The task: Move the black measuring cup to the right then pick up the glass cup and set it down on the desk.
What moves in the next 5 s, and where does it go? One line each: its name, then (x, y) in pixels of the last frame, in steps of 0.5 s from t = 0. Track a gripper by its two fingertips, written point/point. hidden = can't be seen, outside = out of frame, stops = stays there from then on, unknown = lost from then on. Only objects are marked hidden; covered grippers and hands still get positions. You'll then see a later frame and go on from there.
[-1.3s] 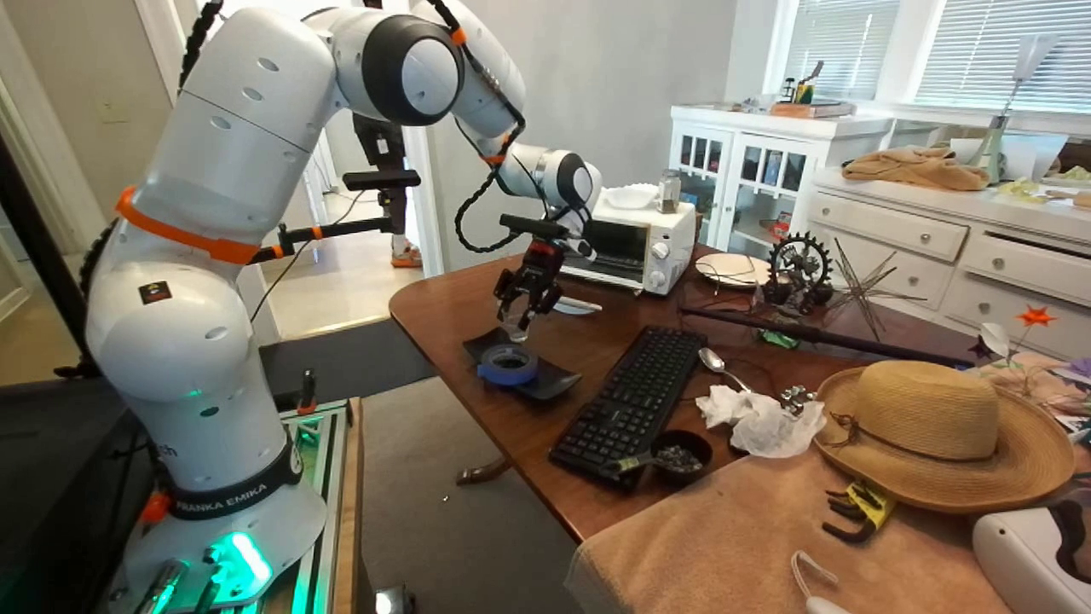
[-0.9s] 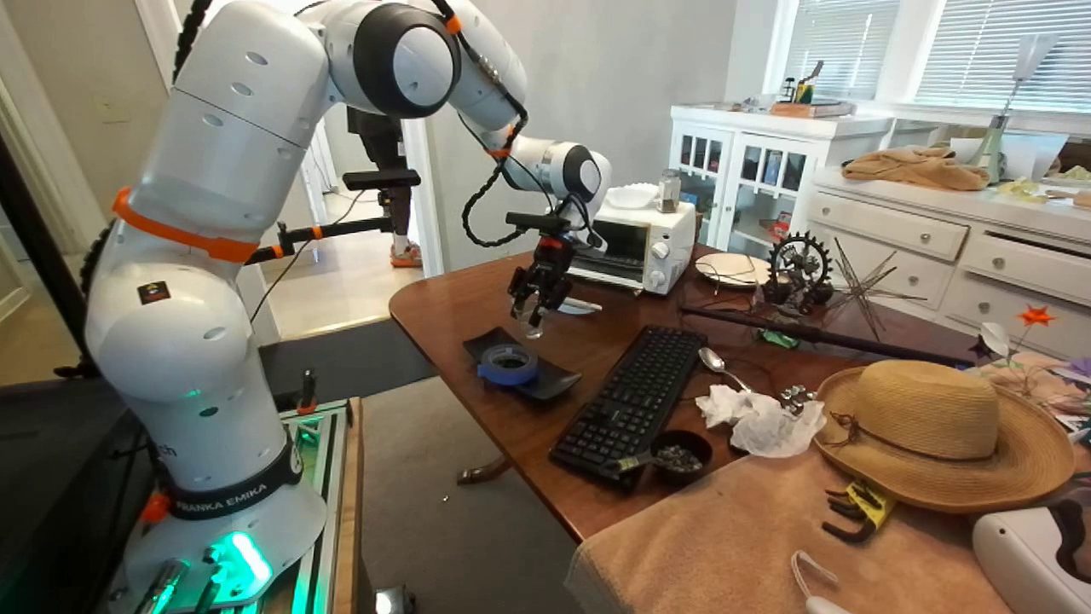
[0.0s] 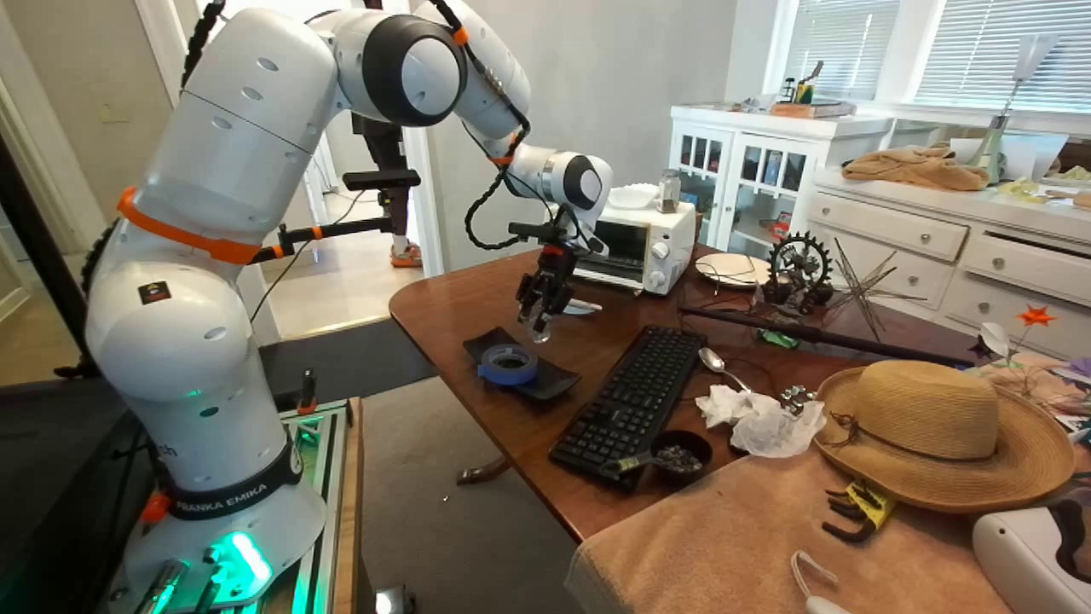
small clear glass cup: (539, 329) (554, 334) (580, 336) (584, 326) (579, 322) (572, 321) (569, 322) (566, 323) (568, 326) (563, 335) (558, 339)
gripper: (539, 332)/(523, 326) (551, 337)/(540, 331) (575, 343)/(565, 335) (583, 336)/(573, 324) (574, 335)/(565, 319) (565, 332)/(557, 315) (557, 331)/(549, 312) (559, 335)/(553, 316) (564, 343)/(564, 323) (559, 353)/(566, 333) (557, 357)/(565, 336)

